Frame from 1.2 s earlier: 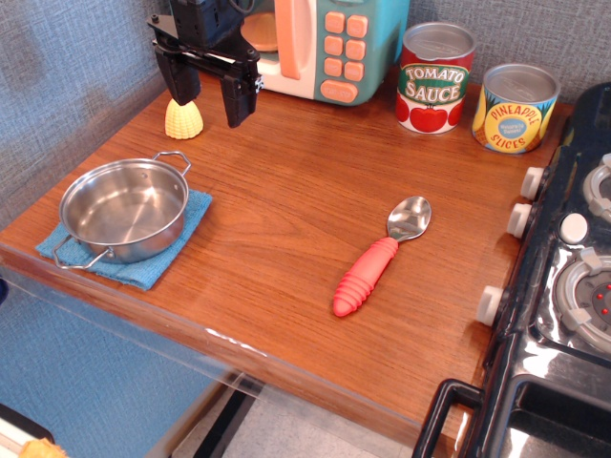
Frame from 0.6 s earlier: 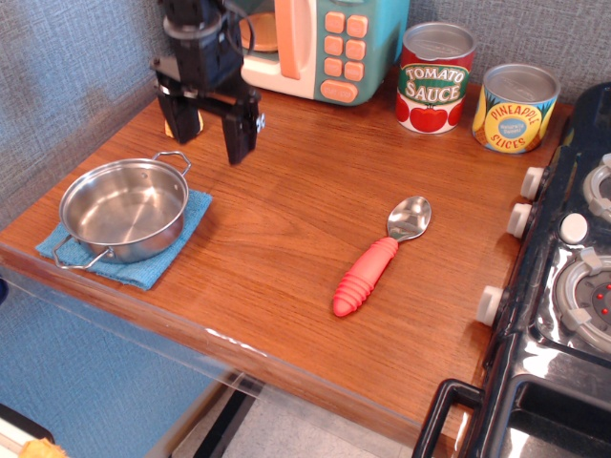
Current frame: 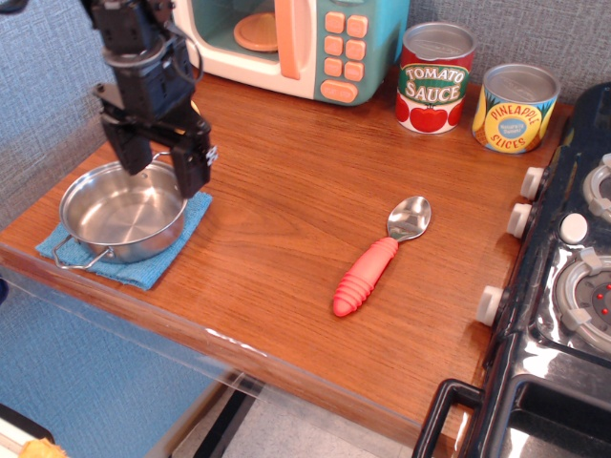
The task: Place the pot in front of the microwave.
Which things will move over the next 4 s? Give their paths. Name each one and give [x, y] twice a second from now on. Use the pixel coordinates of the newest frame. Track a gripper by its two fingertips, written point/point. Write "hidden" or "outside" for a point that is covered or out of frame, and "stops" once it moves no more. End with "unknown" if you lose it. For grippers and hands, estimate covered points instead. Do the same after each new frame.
small steel pot: [125, 211] [125, 211] [131, 214] [156, 205] [222, 155] [288, 151] [302, 142] stops
black robot gripper: [136, 173]/[189, 197] [144, 230]/[188, 253] [166, 245]/[185, 253] [188, 231]/[204, 238] [257, 177]/[272, 183] [319, 180]/[331, 187] [327, 167]/[349, 175] [307, 139]/[354, 155] [273, 110]/[329, 130]

